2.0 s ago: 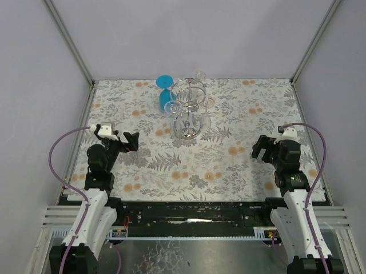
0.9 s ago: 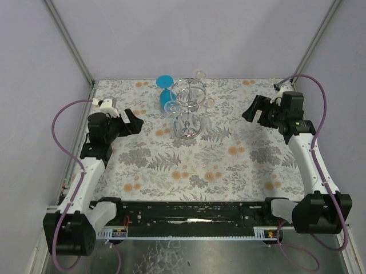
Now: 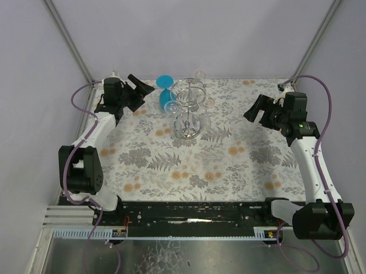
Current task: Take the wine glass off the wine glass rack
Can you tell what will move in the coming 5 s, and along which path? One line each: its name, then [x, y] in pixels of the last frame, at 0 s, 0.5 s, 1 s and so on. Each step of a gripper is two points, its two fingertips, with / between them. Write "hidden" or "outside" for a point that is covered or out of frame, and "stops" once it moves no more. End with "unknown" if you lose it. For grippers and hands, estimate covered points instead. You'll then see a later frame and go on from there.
blue wine glass: [166, 95] [166, 95] [166, 95] [166, 95] [165, 95] [165, 93] [160, 92] [154, 90] [151, 85] [187, 79] [223, 95]
robot's left gripper: [145, 100]/[154, 88] [152, 85]/[155, 76] [156, 85]/[158, 80] [157, 83]/[158, 80] [158, 81]/[158, 81] [157, 79]/[157, 79] [152, 79]/[152, 79] [147, 78]/[147, 78] [150, 80]/[150, 80] [190, 81]/[190, 81] [223, 124]/[223, 124]
robot's right gripper: [245, 115]/[262, 120] [245, 113]/[262, 118] [245, 114]/[262, 119] [245, 114]/[262, 119] [245, 114]/[262, 119] [245, 114]/[262, 119] [245, 114]/[262, 119] [244, 114]/[260, 120] [244, 95]/[261, 102] [247, 66]/[263, 74] [255, 66]/[269, 77]

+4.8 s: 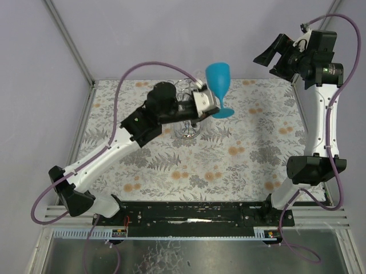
blue wine glass: [220, 87] [229, 108] [232, 112] [234, 116] [234, 117] [234, 118] [242, 104] [252, 99] [254, 98] [254, 96] [253, 94]
robot's left gripper: [219, 109]/[219, 109] [222, 136]/[222, 136] [222, 140]/[222, 140] [223, 143]/[223, 144] [224, 144]/[224, 145] [226, 140]/[223, 148] [229, 114]/[229, 140] [207, 70]/[222, 91] [192, 74]/[208, 87] [186, 76]/[202, 86] [186, 81]/[202, 90]
robot's right gripper: [255, 60]/[270, 70] [251, 79]/[264, 90] [245, 93]/[257, 103] [236, 97]/[248, 106] [228, 103]/[241, 112] [231, 105]/[239, 111] [237, 92]/[247, 97] [253, 79]/[267, 82] [256, 73]/[270, 77] [250, 75]/[263, 78] [251, 78]/[264, 82]

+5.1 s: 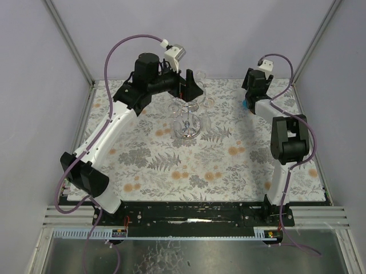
robot's left gripper: [186, 82]/[202, 91] [188, 84]/[203, 92] [188, 84]/[204, 92] [189, 85]/[204, 92] [177, 78]/[194, 81] [149, 98]/[161, 89] [156, 108]/[162, 99] [161, 109]/[164, 103] [165, 110]/[168, 105] [168, 109]/[169, 106] [169, 109]/[169, 109]
robot's right gripper: [250, 80]/[263, 84] [249, 83]/[265, 88] [248, 85]/[265, 90] [251, 77]/[269, 83] [258, 69]/[278, 75] [254, 74]/[275, 81] [247, 83]/[267, 90] stops

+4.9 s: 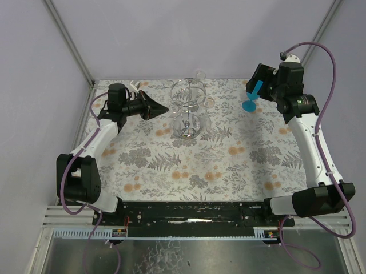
clear champagne flute: [176, 121] [176, 121] [176, 121] [174, 122] [161, 126] [155, 108] [162, 97] [169, 92] [178, 88] [183, 89] [189, 91]
robot's left gripper: [169, 109]/[169, 109] [169, 109]/[169, 109] [168, 109]/[168, 109] [166, 111]/[166, 111] [154, 116]/[154, 115] [144, 103]/[145, 103] [162, 108]/[162, 108] [171, 110]/[171, 110] [178, 117]/[178, 118] [179, 120]/[179, 120] [181, 122]/[181, 122]
robot's right gripper: [248, 84]/[268, 91] [248, 86]/[268, 93] [248, 86]/[268, 93] [248, 86]/[268, 93] [248, 86]/[268, 93] [248, 82]/[268, 88] [246, 81]/[266, 87] [247, 78]/[268, 85] [245, 77]/[265, 83] [229, 72]/[245, 78] [218, 64]/[228, 70]

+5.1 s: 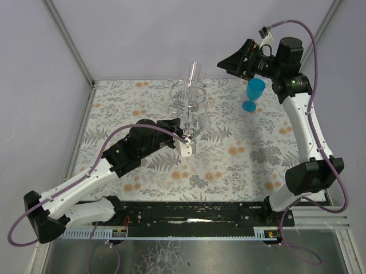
clear champagne flute: [190, 91] [194, 92] [195, 95] [196, 95] [196, 96] [197, 98] [199, 99] [203, 98] [223, 85] [261, 75] [278, 86]
robot's left gripper: [182, 121]/[182, 122] [184, 122]/[184, 122] [185, 124]/[185, 125] [186, 125]/[186, 125] [186, 125]/[186, 126] [186, 127]/[186, 128] [186, 130]/[186, 130] [185, 119]/[185, 134] [182, 110]/[185, 132] [177, 95]/[188, 118] [161, 80]/[180, 98]
robot's right gripper: [218, 64]/[226, 70] [200, 70]/[208, 76] [193, 70]/[200, 74] [195, 81]/[202, 84] [195, 81]/[203, 85] [194, 78]/[201, 81] [196, 85]/[203, 88] [197, 86]/[204, 89] [226, 65]/[233, 70] [271, 55]/[281, 61] [286, 64]/[300, 69]

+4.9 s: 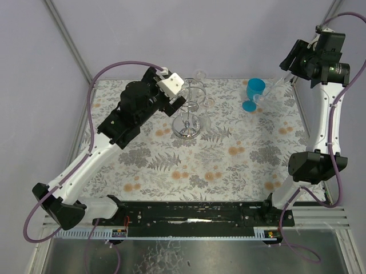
clear champagne flute: [275, 86] [286, 85] [284, 86] hidden hidden hidden hidden hidden hidden hidden [281, 94]
robot's left gripper: [162, 78]/[180, 97] [154, 77]/[174, 92] [153, 81]/[173, 95] [152, 81]/[172, 95] [152, 83]/[172, 96] [152, 83]/[172, 96] [152, 83]/[172, 96] [152, 83]/[172, 97] [152, 85]/[171, 99] [152, 85]/[171, 99] [149, 84]/[169, 97]
robot's right gripper: [281, 65]/[294, 70] [291, 61]/[306, 66] [286, 65]/[300, 68] [280, 76]/[293, 79] [283, 75]/[296, 79] [284, 79]/[296, 84] [284, 90]/[296, 96] [283, 92]/[294, 97] [283, 89]/[294, 94] [280, 88]/[295, 96] [283, 81]/[300, 90]

